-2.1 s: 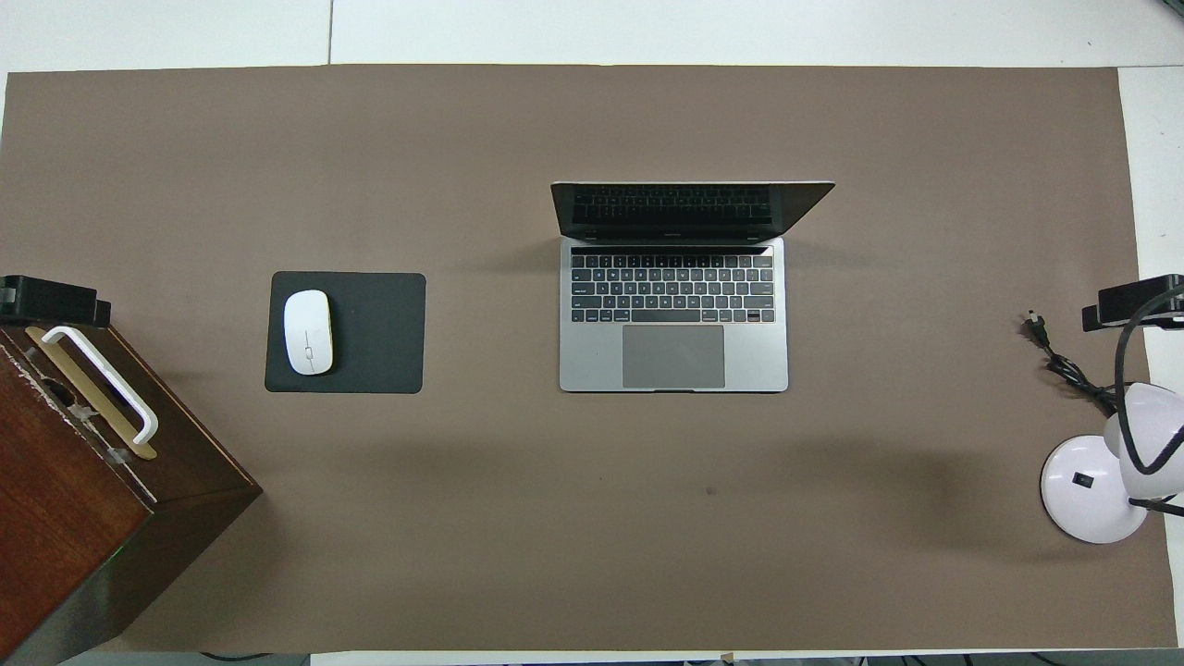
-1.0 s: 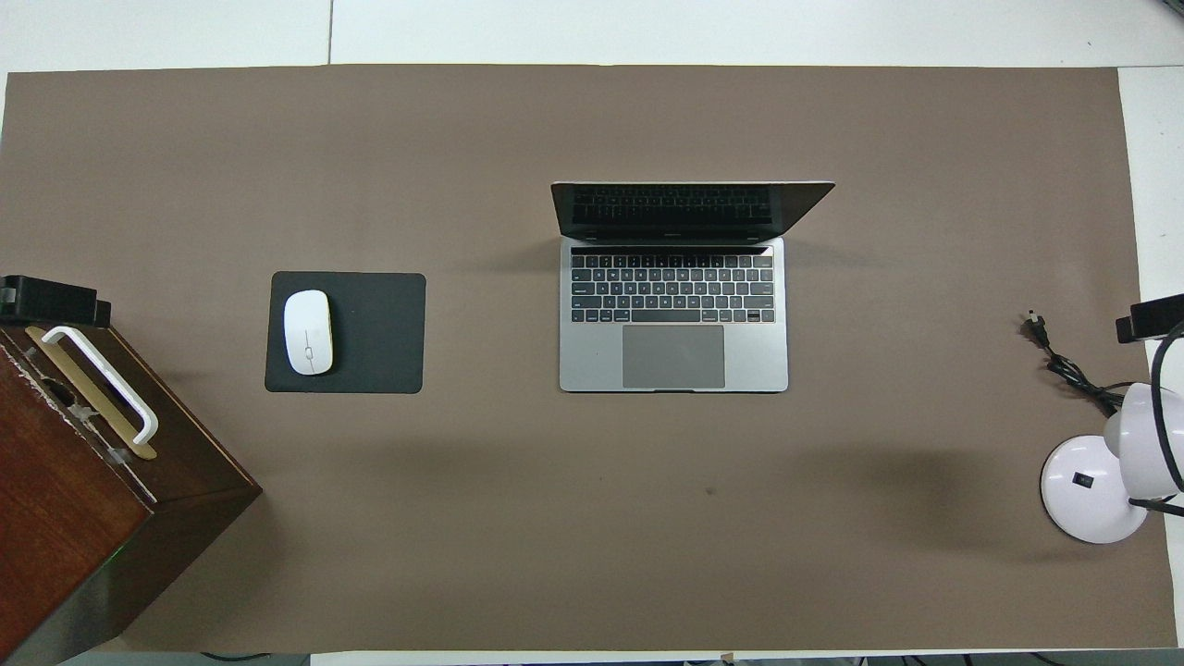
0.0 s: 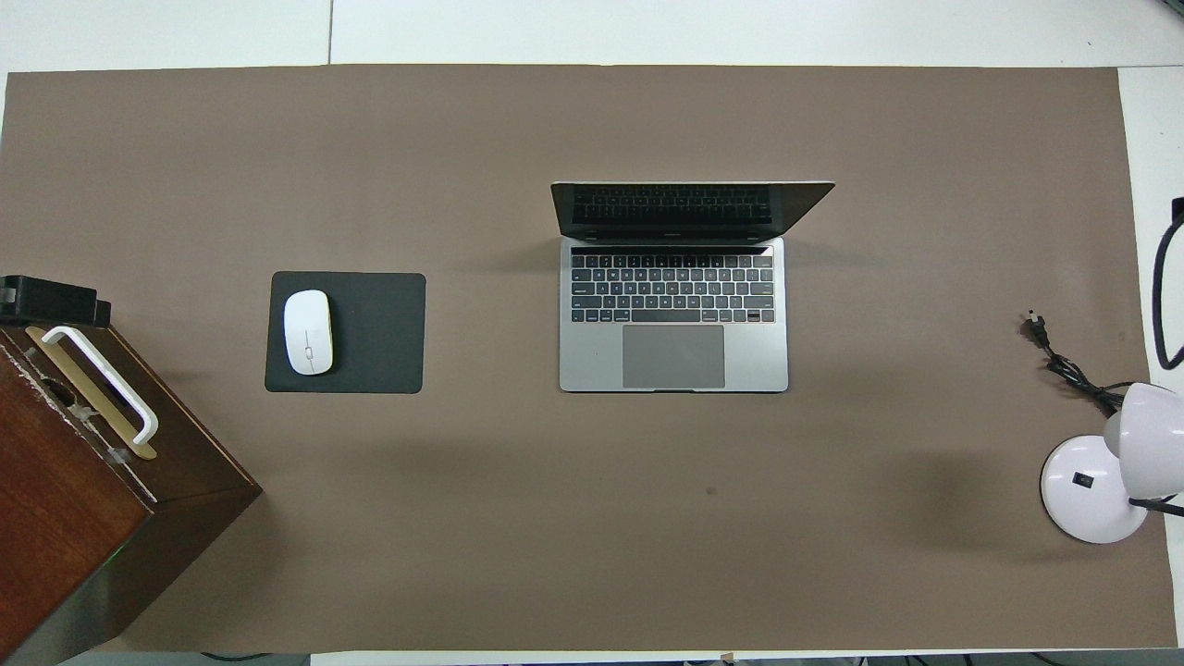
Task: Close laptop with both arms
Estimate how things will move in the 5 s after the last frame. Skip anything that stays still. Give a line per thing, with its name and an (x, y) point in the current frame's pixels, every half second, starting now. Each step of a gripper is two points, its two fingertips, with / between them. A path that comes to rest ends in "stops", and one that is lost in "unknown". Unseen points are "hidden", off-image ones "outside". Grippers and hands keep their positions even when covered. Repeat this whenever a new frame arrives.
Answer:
robot's left gripper: (94, 312)/outside (72, 312)/(28, 312) (59, 283)/(58, 283) (170, 274)/(169, 274) (282, 274)/(281, 274) (389, 285)/(389, 284) (481, 308)/(480, 308) (535, 314)/(534, 314) (560, 325)/(560, 325) (571, 336)/(570, 335) (568, 342)/(568, 342)
robot's right gripper: outside (1039, 118)/(1038, 118) (868, 115)/(867, 115) (799, 103)/(798, 103) (789, 86)/(788, 86) (737, 102)/(736, 102) (703, 115)/(702, 115) (715, 109)/(714, 109) (730, 104)/(729, 104) (743, 148)/(742, 148) (746, 191)/(745, 191)

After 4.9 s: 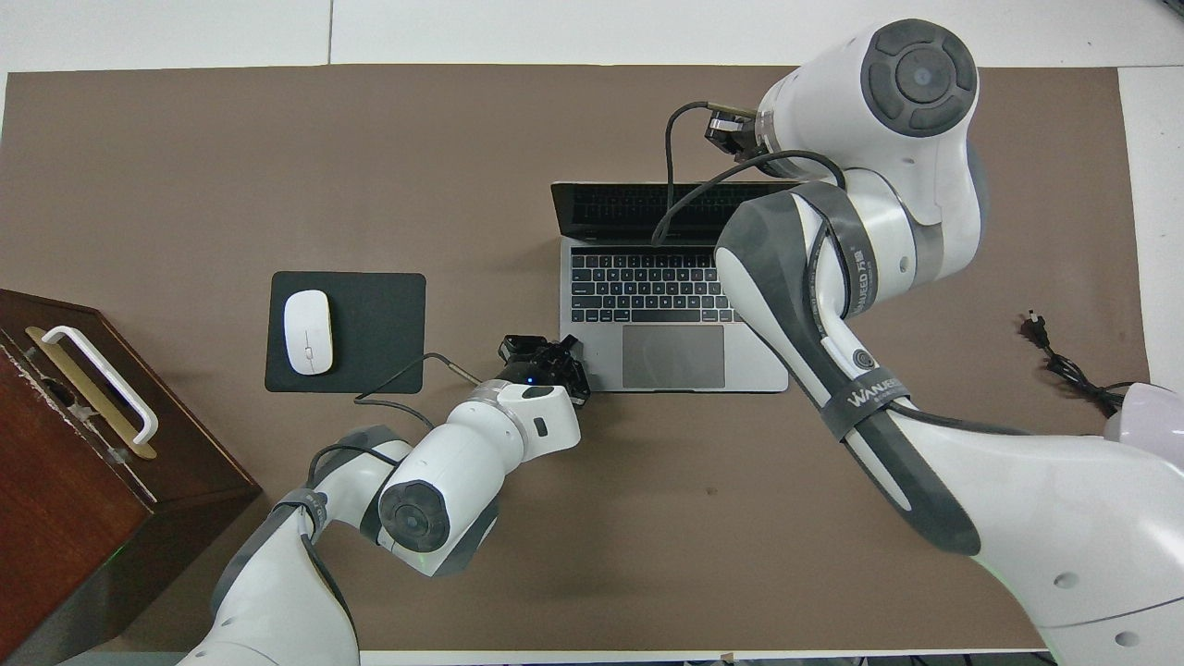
silver laptop: (679, 285) (678, 290) (678, 296) (677, 301) (677, 307) stops
robot's left gripper: (569, 341)/(568, 341) (568, 345)/(567, 345) (572, 353)/(571, 353) (571, 358)/(571, 358) (571, 360)/(571, 359) (571, 362)/(570, 361) (569, 366)/(569, 366) stops
robot's right gripper: (749, 178)/(748, 178) (748, 203)/(748, 203) (749, 207)/(748, 207) (767, 208)/(766, 208) (752, 224)/(751, 224) (752, 244)/(752, 244) (747, 278)/(746, 277) (741, 289)/(741, 289) stops

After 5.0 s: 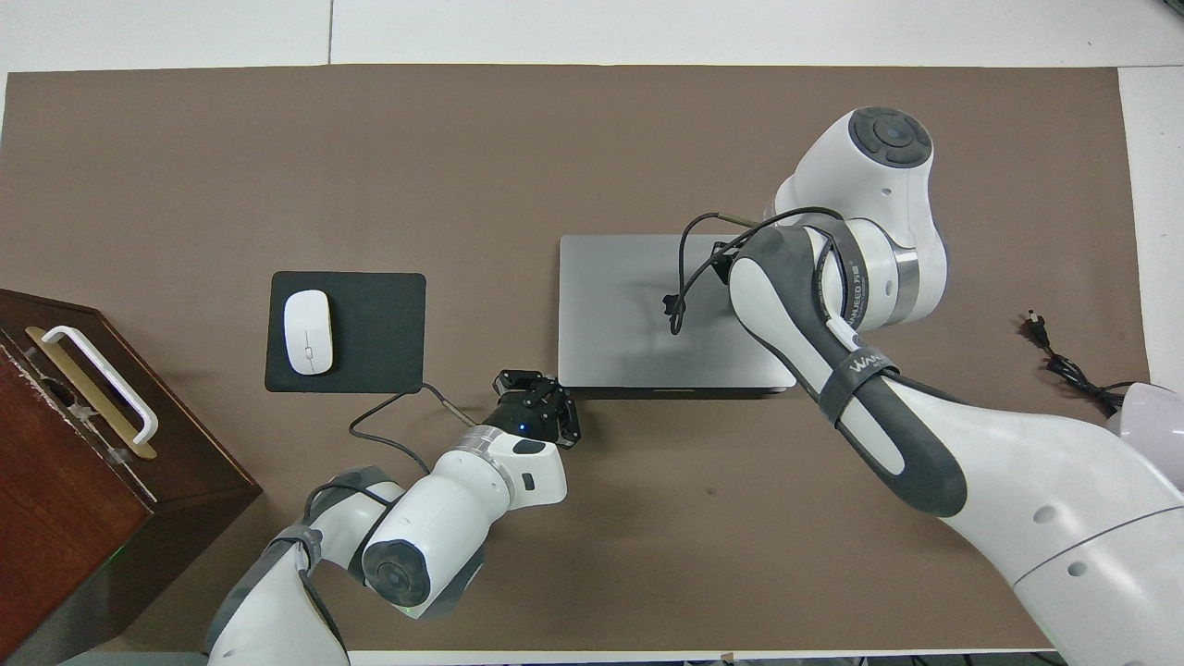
robot's left gripper: (567, 371)/(567, 371) (567, 371)/(567, 371) (564, 374)/(564, 374) (536, 387)/(536, 387) (502, 396)/(501, 395) (440, 384)/(440, 384) (358, 371)/(357, 371) (275, 347)/(219, 333) (160, 321)/(60, 313) (98, 281)/outside (97, 280)/outside
robot's right gripper: (738, 288)/(738, 288) (774, 217)/(773, 216) (853, 144)/(852, 144) (919, 125)/(882, 117) (951, 125)/(878, 113) (981, 125)/(900, 116) (1017, 143)/(928, 137) (1063, 140)/(963, 133) (1071, 170)/(972, 163) (1080, 181)/(980, 178) (1083, 197)/(983, 194)

